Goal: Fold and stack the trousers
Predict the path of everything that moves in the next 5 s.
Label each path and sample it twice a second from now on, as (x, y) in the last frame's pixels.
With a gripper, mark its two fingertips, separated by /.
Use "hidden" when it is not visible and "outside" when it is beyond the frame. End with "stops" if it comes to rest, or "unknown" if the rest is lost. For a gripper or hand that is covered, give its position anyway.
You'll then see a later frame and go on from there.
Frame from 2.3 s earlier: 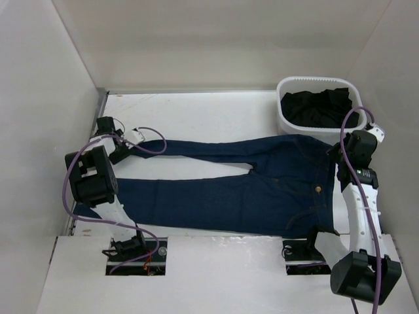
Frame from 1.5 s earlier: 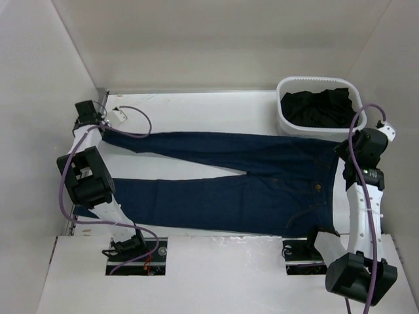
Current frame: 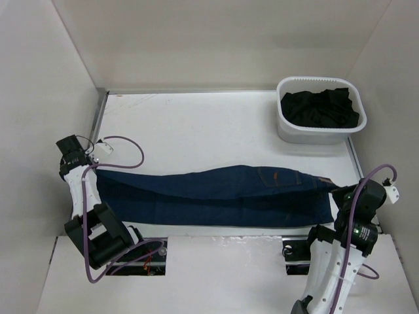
dark blue jeans: (216, 198) (216, 199) (216, 200) (216, 200) (216, 199) (208, 194) (203, 173) (207, 170) stops
robot's left gripper: (73, 173)/(75, 174) (68, 191)/(70, 193) (59, 194)/(63, 198) (58, 176)/(65, 186) (109, 179)/(111, 190) (143, 173)/(141, 183) (149, 144)/(148, 153) (157, 133)/(157, 146) (97, 149)/(103, 161) (84, 165)/(92, 176) (78, 168)/(87, 179)
robot's right gripper: (340, 187)/(340, 187) (343, 197)/(345, 200) (325, 186)/(332, 197) (266, 195)/(280, 199) (265, 203)/(279, 208) (254, 192)/(267, 197) (271, 168)/(283, 176) (280, 156)/(293, 164) (308, 181)/(318, 196) (303, 182)/(313, 196) (300, 187)/(311, 200)

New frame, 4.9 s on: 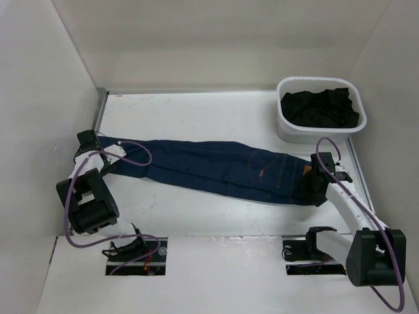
dark blue jeans: (209, 169) (209, 169) (210, 169) (218, 168) (226, 169) stops
robot's left gripper: (82, 166)/(91, 177) (77, 169)/(86, 180) (76, 174)/(86, 185) (83, 174)/(91, 185) (95, 174)/(102, 184) (98, 178)/(103, 185) (99, 179)/(99, 180) (88, 145)/(89, 146) (93, 165)/(96, 170) (73, 135)/(83, 146) (97, 154)/(107, 159)
robot's right gripper: (300, 186)/(311, 200) (303, 188)/(308, 194) (308, 186)/(308, 186) (326, 179)/(326, 179) (334, 174)/(334, 174) (335, 173)/(335, 173) (335, 172)/(335, 172) (345, 159)/(345, 159) (338, 183)/(341, 187) (344, 178)/(353, 191) (313, 168)/(323, 177)

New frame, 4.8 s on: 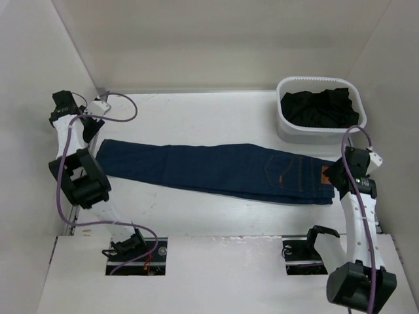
dark blue jeans: (227, 171) (227, 171) (227, 171) (227, 171) (225, 171) (222, 170) (222, 170) (222, 168) (225, 167) (220, 173) (204, 173)
robot's left gripper: (81, 132)/(90, 139) (104, 152)/(113, 156) (99, 150)/(108, 154) (100, 153)/(102, 154) (96, 140)/(98, 140) (96, 135)/(102, 138) (87, 144)/(97, 149) (85, 150)/(96, 155) (81, 153)/(93, 157) (97, 152)/(108, 157) (105, 154)/(113, 157)
robot's right gripper: (330, 173)/(340, 183) (312, 168)/(322, 176) (312, 168)/(322, 176) (312, 167)/(322, 176) (316, 166)/(326, 175) (313, 175)/(327, 190) (310, 191)/(315, 210) (316, 190)/(316, 196) (326, 189)/(326, 189) (333, 163)/(333, 163) (241, 143)/(241, 143)

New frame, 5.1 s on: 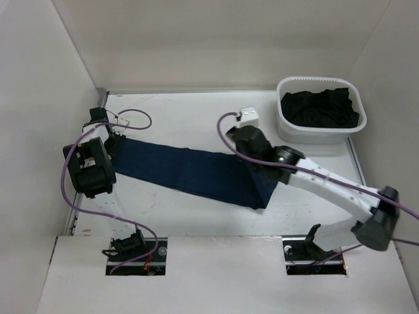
dark blue jeans: (202, 173) (198, 173) (195, 172) (194, 173) (194, 173) (194, 173) (198, 172) (239, 166) (243, 163) (231, 154) (222, 152)
robot's left gripper: (105, 153)/(113, 157) (104, 153)/(113, 157) (104, 153)/(113, 157) (103, 151)/(114, 155) (133, 122)/(143, 131) (182, 158)/(188, 165) (181, 163)/(187, 170) (159, 155)/(167, 161) (179, 149)/(187, 155) (170, 141)/(179, 146) (172, 150)/(180, 153)
robot's right gripper: (241, 143)/(241, 143) (210, 151)/(210, 151) (186, 168)/(186, 168) (174, 184)/(187, 174) (236, 178)/(250, 182) (250, 175)/(260, 183) (254, 181)/(254, 181) (298, 158)/(298, 158) (279, 142)/(279, 142) (253, 121)/(253, 121) (212, 122)/(212, 122)

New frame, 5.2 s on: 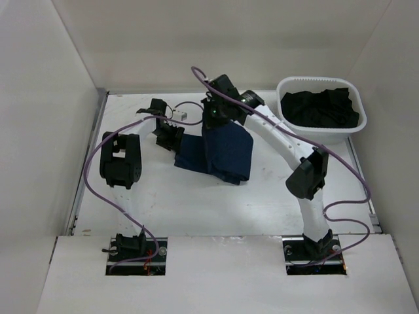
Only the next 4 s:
dark blue jeans: (219, 151) (206, 151) (197, 150) (200, 153) (212, 163) (222, 171) stops
robot's left gripper: (172, 150)/(180, 153) (153, 152)/(162, 152) (143, 136)/(153, 137) (159, 151)/(167, 152) (174, 172)/(180, 173) (177, 178)/(184, 179) (143, 136)/(153, 137) (100, 125)/(114, 122) (103, 124)/(117, 121)
robot's right gripper: (204, 127)/(204, 127) (169, 130)/(180, 128) (208, 135)/(221, 137) (225, 163)/(232, 167) (249, 172)/(249, 172) (258, 172)/(272, 182) (300, 131)/(321, 141) (325, 140)/(349, 152) (327, 140)/(351, 152)

